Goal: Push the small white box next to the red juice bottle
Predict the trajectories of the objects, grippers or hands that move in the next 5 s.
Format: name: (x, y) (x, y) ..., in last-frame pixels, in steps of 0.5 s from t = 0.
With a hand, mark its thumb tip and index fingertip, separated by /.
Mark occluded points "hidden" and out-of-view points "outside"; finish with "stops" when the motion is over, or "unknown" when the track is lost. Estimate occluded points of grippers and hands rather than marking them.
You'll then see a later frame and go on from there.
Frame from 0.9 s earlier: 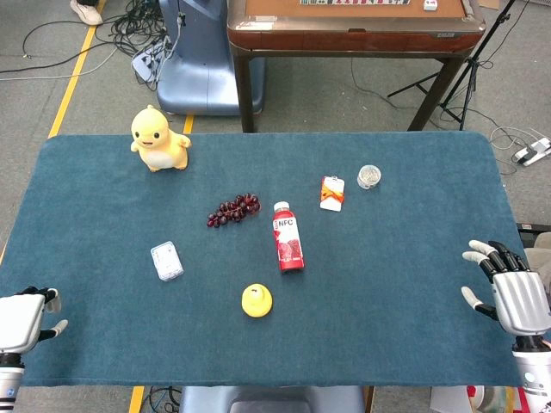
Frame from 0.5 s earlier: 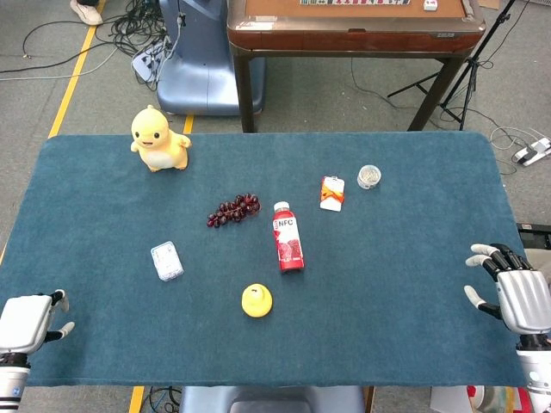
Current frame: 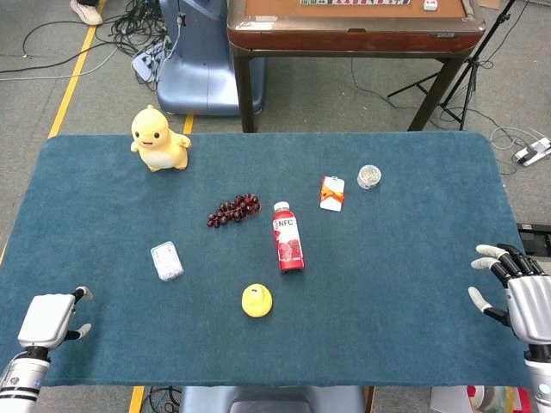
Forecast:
small white box: (167, 261) (167, 261) (167, 261) (167, 261) (167, 261) (167, 261) (174, 261) (181, 260) (189, 260) (198, 260) (205, 260)
left robot hand: (90, 326)/(90, 297) (101, 312)/(102, 281) (113, 294)/(115, 270) (127, 286)/(131, 263) (137, 286)/(140, 262) (145, 283)/(149, 261) (155, 282)/(158, 260) (162, 280)/(165, 258) (169, 278)/(174, 256) (180, 275)/(185, 253) (187, 272)/(193, 251)
right robot hand: (470, 289)/(472, 264) (473, 289)/(475, 265) (473, 287)/(475, 263) (474, 287)/(476, 263) (475, 286)/(478, 262) (474, 286)/(477, 262) (475, 286)/(478, 262) (476, 285)/(480, 262) stops

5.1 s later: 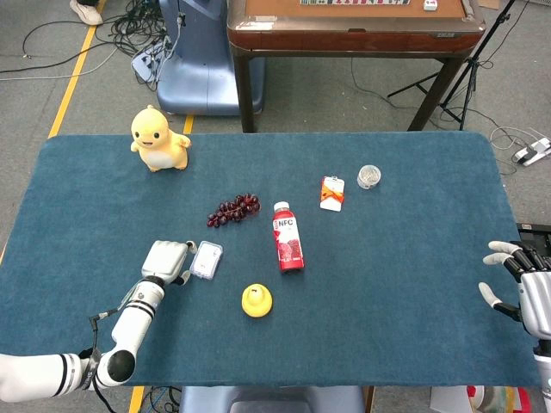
small white box: (206, 260) (206, 260) (207, 259) (214, 253) (216, 252) (216, 252) (217, 252) (224, 250) (234, 250) (240, 250) (240, 250)
left robot hand: (189, 272)/(195, 250) (183, 278)/(194, 241) (191, 272)/(199, 234) (198, 267)/(206, 228) (199, 265)/(207, 226) (192, 256)/(199, 218) (201, 254)/(209, 216) (210, 254)/(219, 216) (221, 257)/(233, 217) (234, 263)/(247, 223) (226, 268)/(239, 227)

